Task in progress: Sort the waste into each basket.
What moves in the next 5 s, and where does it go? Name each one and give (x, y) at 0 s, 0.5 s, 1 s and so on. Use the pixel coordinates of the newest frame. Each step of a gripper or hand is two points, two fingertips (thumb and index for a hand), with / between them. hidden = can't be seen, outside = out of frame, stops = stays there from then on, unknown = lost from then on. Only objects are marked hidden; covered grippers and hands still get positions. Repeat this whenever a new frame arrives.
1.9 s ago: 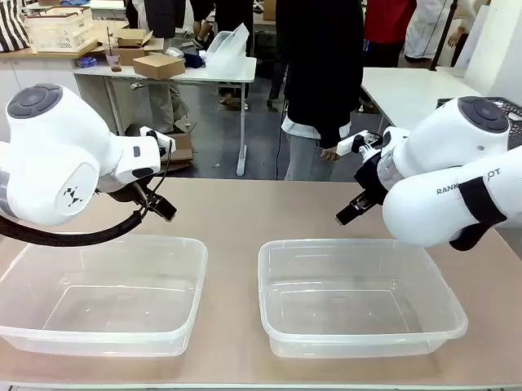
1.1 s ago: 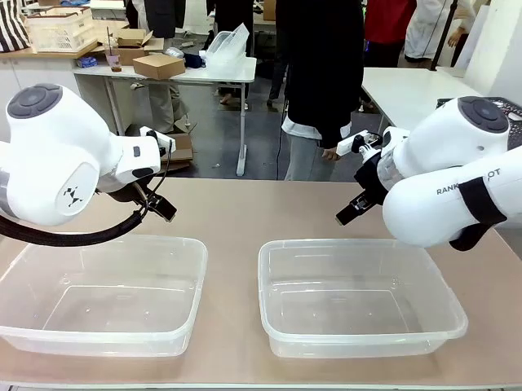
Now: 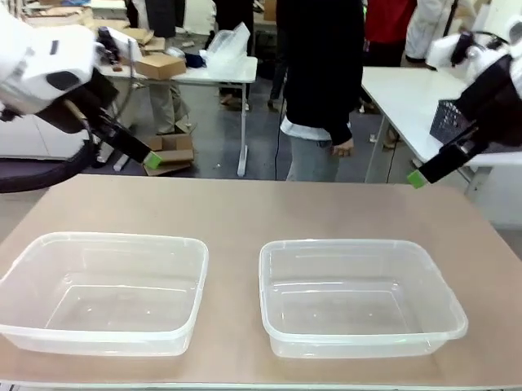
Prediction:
dark gray woven basket: (481, 126) (453, 127) (424, 128) (403, 134) (423, 184) (427, 199) stops
crushed red can: hidden hidden hidden (403, 128) (422, 186) (426, 202) (426, 204) (426, 208) (434, 207) (446, 212) (445, 216)
small crushed red can: hidden hidden hidden (407, 113) (410, 161) (410, 177) (409, 182) (417, 191) (423, 188) hidden hidden
crushed black Pepsi can: hidden hidden hidden hidden (381, 165) (379, 168) (378, 169) (380, 172) (384, 174) (399, 173) hidden
clear plastic bottle with blue cap: hidden hidden hidden (420, 128) (434, 176) (434, 192) (433, 196) (435, 199) (436, 200) hidden hidden
hand on the left: (352, 149)/(348, 156) (363, 139)/(360, 149) (373, 129)/(371, 142) (385, 114)/(385, 136) (315, 134)/(319, 153) (301, 140)/(304, 156) (364, 150)/(374, 164) (408, 164)/(414, 180) (406, 166)/(401, 179) outside outside
hand on the right: outside outside outside (426, 114)/(438, 115) (409, 145)/(421, 142) (396, 127)/(394, 130) outside (414, 160)/(428, 179) (415, 160)/(432, 181) (408, 163)/(426, 172) outside
robot's left gripper: (154, 164)/(128, 141) (145, 151)/(125, 139) (12, 85)/(25, 117) (14, 93)/(21, 126) (7, 90)/(18, 125) (8, 91)/(19, 125) (0, 97)/(0, 124) outside outside outside (19, 200)/outside
robot's right gripper: (441, 158)/(409, 181) (456, 151)/(426, 160) outside outside outside outside outside (356, 152)/(310, 135) (311, 183)/(263, 182) (279, 222)/(226, 227) (241, 257)/(186, 267)

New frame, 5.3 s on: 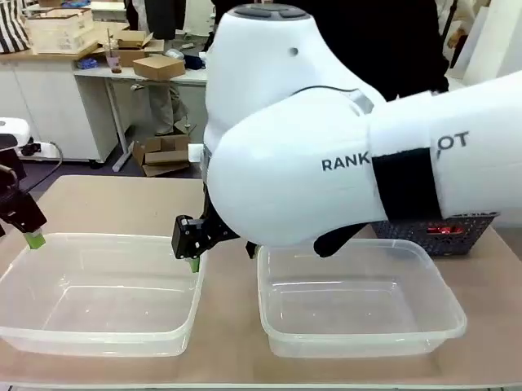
clear plastic bin: (99, 295) (99, 295) (99, 295) (99, 295) (99, 295) (97, 292) (96, 292) (95, 290) (107, 267) (119, 244) (129, 248)
crushed red can: (445, 218) (447, 220) (440, 221) (427, 216) (430, 218) (431, 218) (429, 219) stops
hand on the left: outside outside outside (420, 202)/(414, 216) (418, 202)/(409, 211) outside outside (424, 200)/(421, 209) outside (421, 191)/(418, 205) (404, 172)/(396, 185)
hand on the right: outside outside outside (412, 174)/(427, 183) (427, 167)/(437, 179) (416, 168)/(433, 178) (413, 170)/(429, 179) (411, 170)/(426, 180) (408, 166)/(425, 181) (407, 162)/(421, 185) (402, 168)/(421, 185)
robot's left gripper: (35, 245)/outside (34, 240)/outside (38, 266)/(4, 260) (44, 268)/(13, 262) (42, 273)/(17, 268) (35, 274)/(30, 273) (37, 273)/(33, 272) (37, 272)/(36, 271) (30, 256)/(29, 256) (53, 217)/(51, 217) (49, 229)/(48, 229)
robot's right gripper: (249, 257)/(196, 267) (248, 261)/(194, 270) (237, 292)/(184, 294) (218, 301)/(168, 303) (213, 302)/(170, 303) (200, 309)/(193, 309) (196, 306)/(189, 306) (193, 307)/(189, 307) (213, 282)/(209, 281) (251, 261)/(247, 261) (243, 268)/(239, 268)

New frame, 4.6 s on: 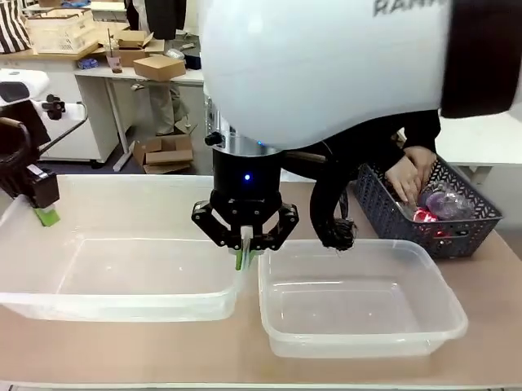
clear plastic bin: (116, 248) (133, 248) (206, 248) (255, 248) (250, 249) (246, 251) (241, 252) stops
crushed red can: (429, 222) (429, 222) (429, 222) (429, 222) (428, 221) (426, 218) (425, 214) (362, 151) (281, 143) (255, 228) (262, 267)
small crushed red can: hidden (409, 179) hidden hidden hidden hidden hidden hidden hidden hidden (369, 96)
clear plastic bottle with blue cap: (447, 204) (444, 204) (444, 204) (443, 203) (440, 201) (439, 202) (437, 202) (431, 202) (427, 202) stops
hand on the left: (420, 187)/(415, 203) (400, 168)/(391, 180) outside outside outside outside outside outside (288, 121)/(290, 157) (282, 154)/(265, 174) (335, 121)/(330, 132)
hand on the right: (407, 160)/(422, 187) (400, 170)/(421, 184) outside outside outside outside (418, 212)/(437, 211) outside outside outside (374, 86)/(372, 99)
robot's left gripper: (51, 221)/(50, 221) (57, 229)/(55, 229) (141, 227)/(139, 227) (169, 218)/(167, 218) (158, 231)/(156, 230) stops
robot's right gripper: (247, 265)/(243, 265) (252, 265)/(249, 264) (347, 268)/(344, 267) (368, 272)/(365, 271) (359, 268)/(355, 267) (352, 265)/(348, 264) stops

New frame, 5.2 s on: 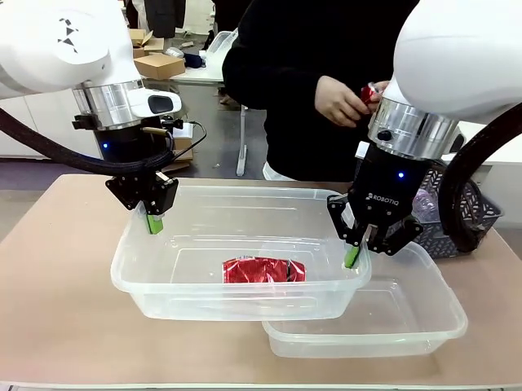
clear plastic bin: (241, 253) (241, 253) (241, 253) (241, 253) (241, 253) (241, 253) (241, 253) (241, 253) (250, 189) (253, 158) (253, 152)
crushed red can: (263, 272) (263, 265) (263, 266) (263, 281) (263, 283) (262, 286) (262, 286) (262, 286) (265, 216) (264, 180) (262, 171)
small crushed red can: (369, 96) (297, 139) (259, 206) (239, 241) (235, 246) (230, 257) (230, 257) (230, 257) (238, 195) (242, 166) (242, 162)
crushed black Pepsi can: hidden hidden hidden (338, 113) (297, 181) (280, 238) (279, 238) (279, 238) (281, 182) (280, 156) (277, 152)
hand on the left: (365, 102)/(368, 112) (300, 129)/(293, 149) (294, 160)/(285, 178) (332, 115)/(325, 131) (303, 163)/(299, 182) (308, 119)/(316, 127) (275, 130)/(281, 149) (221, 108)/(228, 152) (211, 103)/(217, 149) (212, 101)/(214, 145) (220, 103)/(216, 142)
hand on the right: (374, 86)/(372, 99) outside outside (359, 85)/(375, 101) outside (375, 99)/(374, 112) (346, 103)/(344, 120) (352, 119)/(339, 170) (346, 122)/(332, 170) (336, 120)/(323, 161) (326, 117)/(316, 150)
robot's left gripper: (158, 232)/(156, 232) (158, 232)/(156, 232) (158, 232)/(156, 232) (158, 232)/(156, 232) (158, 232)/(156, 232) (158, 232)/(156, 232) (158, 232)/(156, 232) (158, 232)/(156, 232) (171, 182)/(169, 182) (186, 141)/(184, 141) (187, 144)/(186, 145)
robot's right gripper: (353, 267)/(350, 266) (353, 267)/(350, 266) (353, 267)/(350, 266) (353, 267)/(350, 266) (353, 267)/(350, 266) (353, 267)/(350, 266) (353, 267)/(350, 266) (353, 267)/(350, 266) (350, 215)/(347, 214) (340, 160)/(337, 160) (336, 160)/(333, 160)

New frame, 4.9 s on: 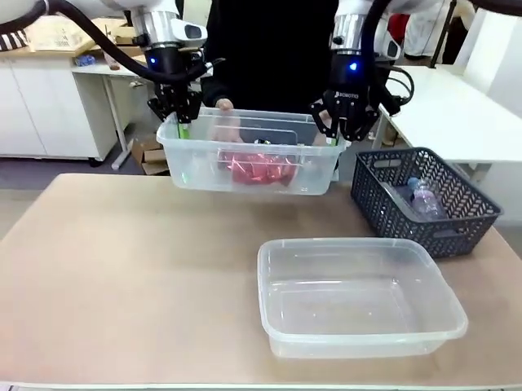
clear plastic bin: (253, 152) (254, 153) (256, 155) (257, 157) (258, 158) (259, 159) (260, 159) (260, 158) (255, 151) (245, 150) (211, 134)
crushed red can: (262, 170) (263, 173) (265, 175) (267, 178) (268, 178) (268, 179) (269, 180) (269, 180) (264, 171) (256, 169) hidden
crushed black Pepsi can: (277, 152) (278, 153) (280, 154) (282, 156) (283, 156) (284, 157) (285, 158) (284, 157) (276, 149) (267, 147) hidden
hand on the left: (219, 103)/(215, 141) (223, 105)/(218, 144) (227, 108)/(220, 148) (231, 111)/(222, 152) (232, 112)/(222, 153) (232, 112)/(222, 154) (233, 112)/(222, 155) (233, 111)/(222, 154) (224, 107)/(217, 148) (214, 108)/(209, 148) outside
hand on the right: (325, 116)/(316, 150) (328, 118)/(316, 152) (331, 120)/(316, 154) (334, 121)/(316, 156) (329, 122)/(316, 157) (325, 123)/(315, 158) (325, 124)/(316, 159) (323, 123)/(316, 159) (313, 116)/(304, 151) (302, 113)/(293, 147) (275, 111)/(268, 156)
robot's left gripper: (188, 143)/(187, 144) (189, 145)/(187, 145) (194, 143)/(184, 144) (200, 135)/(180, 136) (200, 122)/(168, 125) (201, 124)/(169, 127) (201, 123)/(170, 127) (175, 101)/(147, 103) (118, 137)/(110, 146) (124, 155)/(123, 169) (252, 221)/(221, 232)
robot's right gripper: (337, 161)/(334, 161) (337, 159)/(334, 159) (344, 156)/(328, 153) (355, 149)/(326, 144) (362, 145)/(318, 135) (362, 147)/(318, 138) (362, 145)/(318, 136) (411, 108)/(358, 87) outside/(508, 110) outside (511, 246)/(466, 206)

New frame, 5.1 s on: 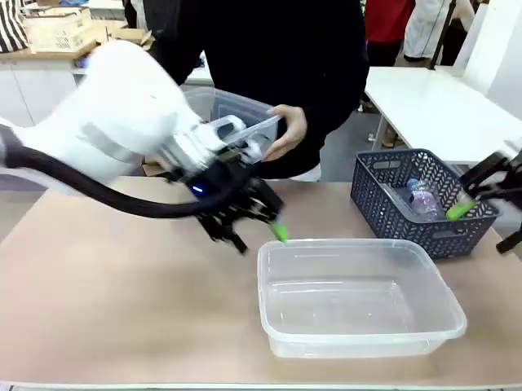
clear plastic bin: (204, 130) (125, 162) (77, 195) stops
clear plastic bin: (361, 298) (361, 298) (361, 298) (361, 298) (361, 298) (361, 298) (358, 296) (356, 290) (326, 248) (276, 208) (256, 203)
hand on the left: outside outside (69, 141)/(64, 150) outside outside outside outside (420, 195)/(411, 211) (418, 187)/(412, 199) (409, 176)/(402, 186) (400, 173)/(392, 183)
hand on the right: (270, 111)/(263, 158) (254, 133)/(261, 153) (302, 151)/(299, 161) (332, 164)/(335, 172) (353, 169)/(354, 176) (385, 181)/(391, 190) (400, 186)/(409, 195) outside outside (413, 182)/(443, 202) (406, 178)/(431, 200)
robot's left gripper: (279, 235)/(243, 247) (282, 233)/(245, 245) (277, 296)/(234, 298) (288, 299)/(245, 300) (285, 297)/(250, 299) (279, 293)/(254, 294) (264, 288)/(257, 288) (262, 286)/(259, 286) (235, 234)/(232, 235) (175, 195)/(172, 196) (162, 195)/(159, 196)
robot's right gripper: (502, 252)/(455, 217) (490, 255)/(442, 225) (460, 295)/(411, 281) (471, 304)/(421, 299) (450, 286)/(410, 281) (439, 291)/(414, 288) (430, 293)/(423, 292) (430, 293)/(427, 293) (414, 256)/(411, 256) (369, 194)/(366, 194) (347, 189)/(344, 189)

